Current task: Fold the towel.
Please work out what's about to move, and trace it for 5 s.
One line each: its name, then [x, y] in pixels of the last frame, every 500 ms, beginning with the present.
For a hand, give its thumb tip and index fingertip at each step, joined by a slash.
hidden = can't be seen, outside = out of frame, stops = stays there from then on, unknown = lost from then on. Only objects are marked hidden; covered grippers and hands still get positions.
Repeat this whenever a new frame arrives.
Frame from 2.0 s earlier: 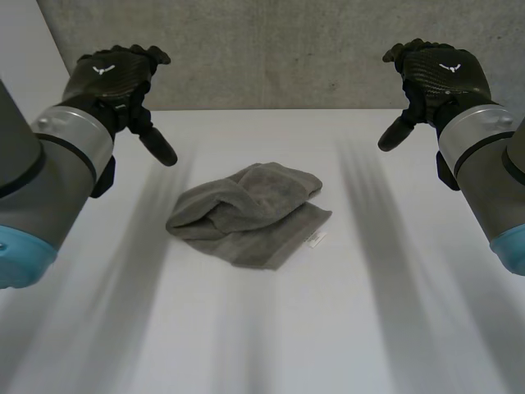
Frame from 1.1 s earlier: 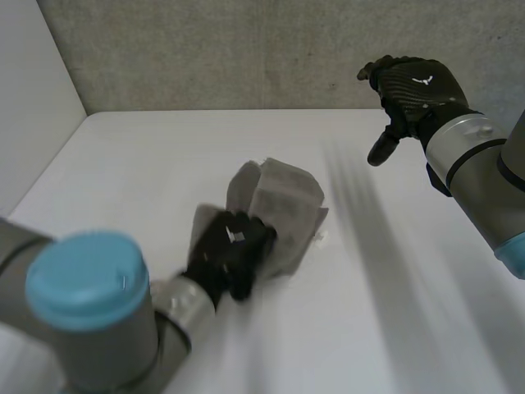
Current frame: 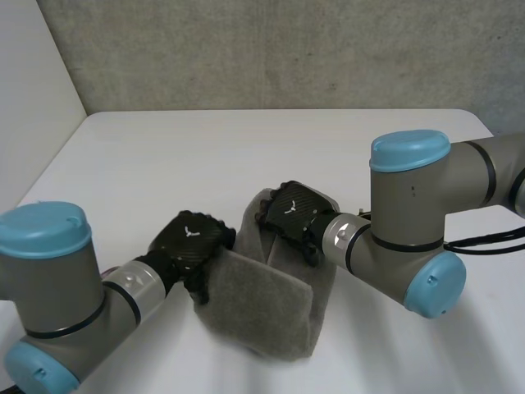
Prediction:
gray towel: [267, 277] [256, 245] [275, 21] [277, 135] [279, 227] [275, 223] [250, 172] [220, 71] [245, 191] [260, 204] [270, 209]
left robot hand: [202, 300]/[231, 242] [198, 221]/[220, 185] [108, 14]/[116, 3] [135, 146]/[143, 126] [156, 251]/[164, 225] [157, 241]/[164, 215] [162, 197]/[166, 175] outside [118, 242]/[128, 212] [129, 248]/[143, 203] [145, 268]/[164, 213]
right robot hand: [313, 261]/[259, 220] [305, 209]/[267, 179] outside outside [365, 233]/[331, 184] [377, 213]/[350, 177] [367, 154]/[344, 117] outside [383, 219]/[364, 189] [425, 203]/[415, 182] [446, 206]/[441, 189]

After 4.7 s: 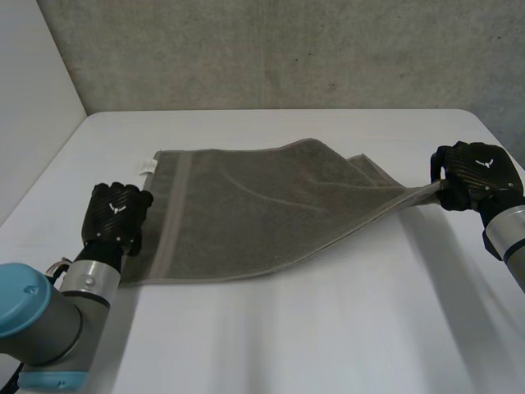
gray towel: [267, 209] [272, 209] [276, 208] [281, 206] [285, 209] [289, 218] [291, 221] [291, 213] stops
left robot hand: [134, 250]/[148, 199] [153, 280]/[175, 222] [164, 288]/[188, 234] [164, 267]/[180, 234] [153, 243]/[162, 224] [125, 218]/[132, 202] [118, 191]/[125, 178] [140, 174]/[147, 161] [155, 193]/[161, 165] [159, 221]/[167, 178] [156, 227]/[167, 187]
right robot hand: [442, 197]/[436, 180] [449, 211]/[444, 195] [453, 220]/[448, 204] [452, 221]/[448, 205] [458, 220]/[447, 201] [474, 216]/[447, 189] [468, 209]/[432, 180] [431, 189]/[404, 162] [414, 186]/[393, 159] [410, 196]/[389, 171] [406, 203]/[384, 178]

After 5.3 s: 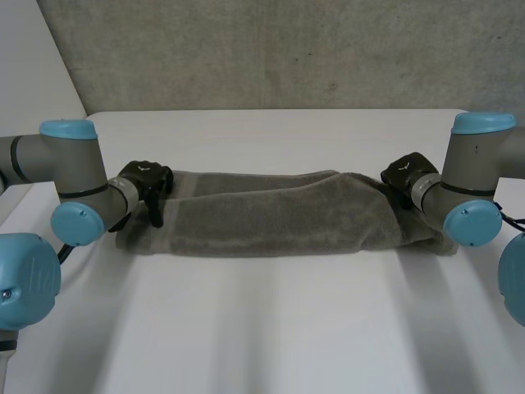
gray towel: [288, 214] [289, 215] [288, 214] [288, 211] [287, 206] [288, 204] [289, 203] [290, 205] [291, 208] [290, 209] [303, 210]
left robot hand: [157, 224]/[169, 190] [160, 215]/[172, 188] [162, 211]/[173, 184] [160, 197]/[170, 174] [152, 182]/[162, 160] [144, 206]/[155, 171] [135, 229]/[148, 182] [131, 236]/[144, 190] [130, 231]/[142, 196] [128, 231]/[140, 193] [125, 233]/[136, 175]
right robot hand: [406, 204]/[384, 178] [406, 205]/[384, 179] [406, 206]/[385, 179] [407, 196]/[387, 168] [413, 188]/[396, 156] [427, 210]/[410, 169] [440, 232]/[424, 182] [449, 240]/[432, 189] [456, 240]/[437, 192] [455, 240]/[435, 194] [465, 225]/[447, 185]

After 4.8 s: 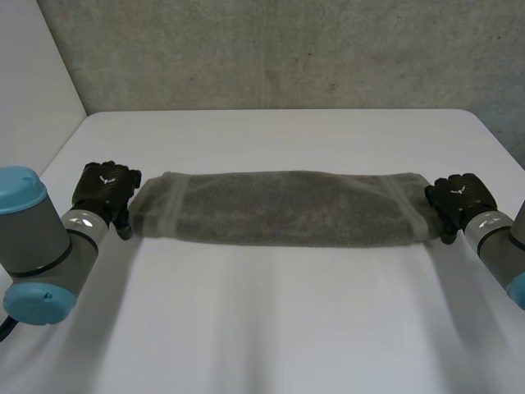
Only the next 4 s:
gray towel: [288, 209] [325, 210] [332, 211] [317, 212] [302, 214] [286, 210] [276, 208] [277, 212] [277, 214]
left robot hand: [126, 236]/[138, 184] [124, 230]/[134, 161] [140, 226]/[150, 149] [167, 222]/[178, 143] [193, 218]/[207, 137] [197, 202]/[206, 117] [209, 196]/[215, 111] [242, 210]/[249, 130] [262, 219]/[270, 142]
right robot hand: [447, 240]/[429, 195] [492, 202]/[475, 168] [482, 202]/[464, 171] [437, 226]/[416, 193] [392, 250]/[367, 215] [309, 252]/[284, 217] [269, 247]/[245, 208] [307, 241]/[287, 189] [331, 238]/[312, 178]

